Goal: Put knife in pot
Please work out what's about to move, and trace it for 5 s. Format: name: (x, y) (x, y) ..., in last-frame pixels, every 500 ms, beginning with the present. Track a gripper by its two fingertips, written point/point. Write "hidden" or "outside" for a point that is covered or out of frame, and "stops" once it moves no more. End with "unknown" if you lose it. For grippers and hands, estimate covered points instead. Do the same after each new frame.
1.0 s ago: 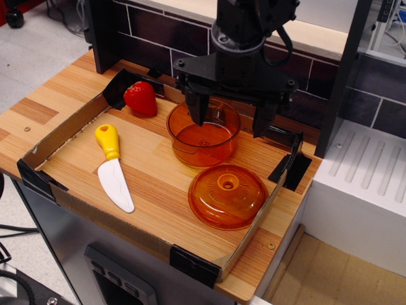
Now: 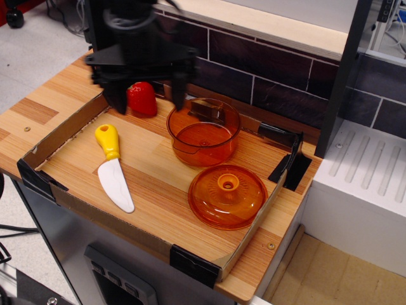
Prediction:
yellow-handled toy knife: (114, 169) (114, 169) (114, 169) (114, 169) (112, 171) (134, 139) (166, 122) (211, 137) (225, 139) (221, 138) (217, 137)
black robot gripper: (121, 114)/(178, 111) (79, 125)/(129, 115) (76, 142)/(123, 130) (83, 152)/(128, 141) (93, 156)/(121, 149) (106, 125)/(137, 117) (131, 110)/(164, 102) (179, 125)/(208, 118) (192, 126)/(220, 119) (177, 108)/(216, 96) (162, 90)/(213, 73)

